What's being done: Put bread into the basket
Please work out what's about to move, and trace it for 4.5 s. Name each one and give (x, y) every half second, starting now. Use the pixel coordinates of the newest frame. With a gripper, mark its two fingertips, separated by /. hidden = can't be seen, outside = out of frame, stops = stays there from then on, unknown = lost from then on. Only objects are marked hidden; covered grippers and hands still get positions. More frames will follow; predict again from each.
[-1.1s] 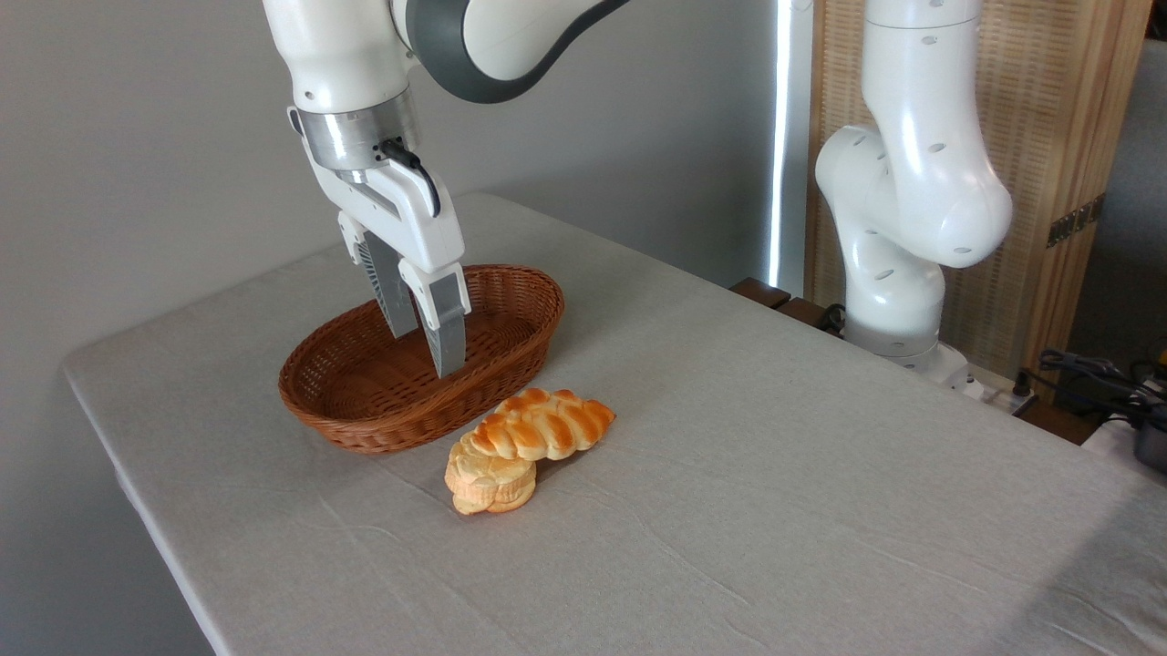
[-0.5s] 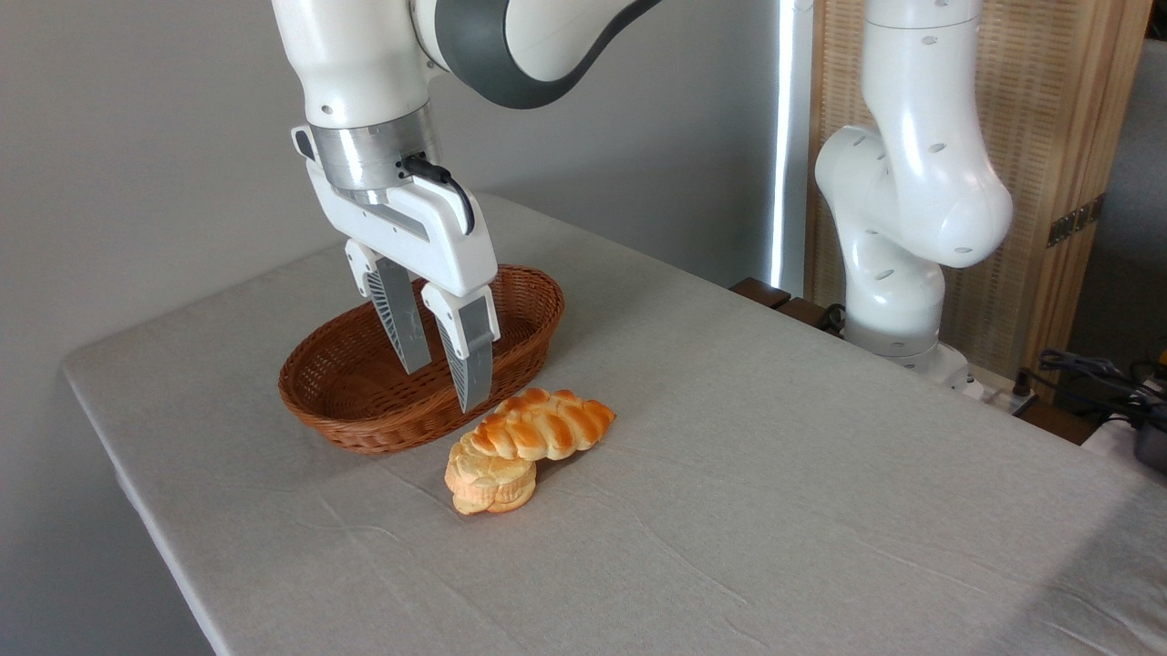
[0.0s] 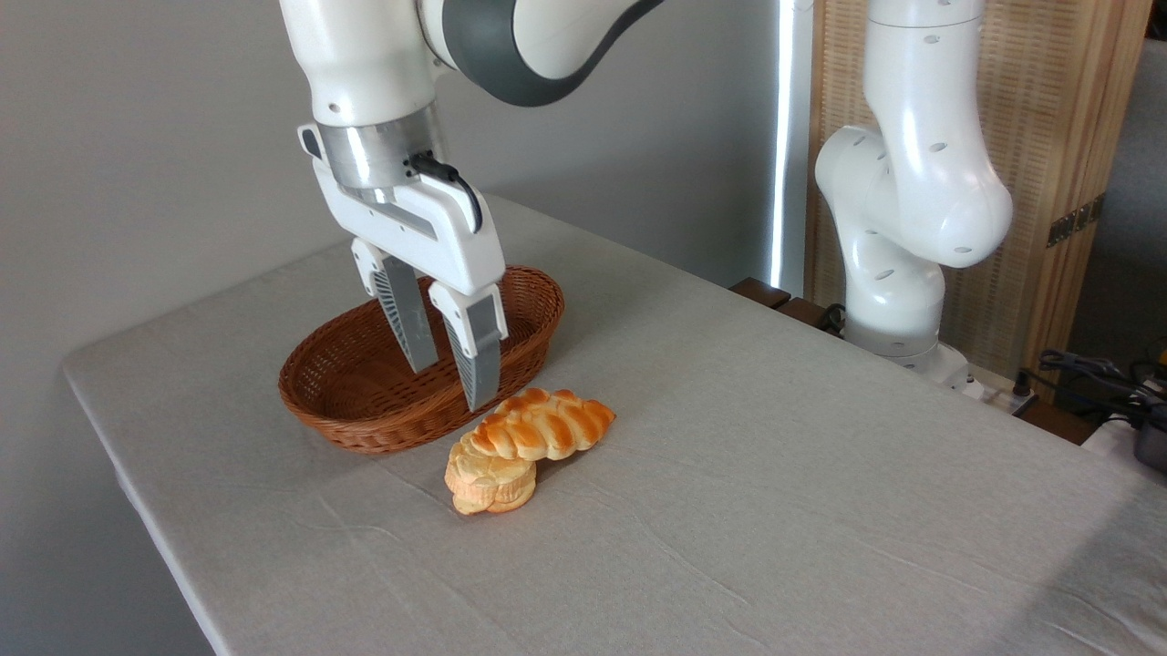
braided bread loaf: (542, 426) (542, 426) (542, 426) (541, 426) (540, 425) (554, 370) (483, 306) (447, 318) (441, 332) (430, 375)
robot gripper: (427, 368)/(483, 406) (456, 388)/(507, 424) (485, 407)/(531, 441) (507, 422)/(546, 454) (501, 417)/(525, 445) (516, 364)/(540, 388) (447, 301)/(476, 323) (412, 310)/(445, 336) (404, 312)/(442, 340) (394, 308)/(452, 350)

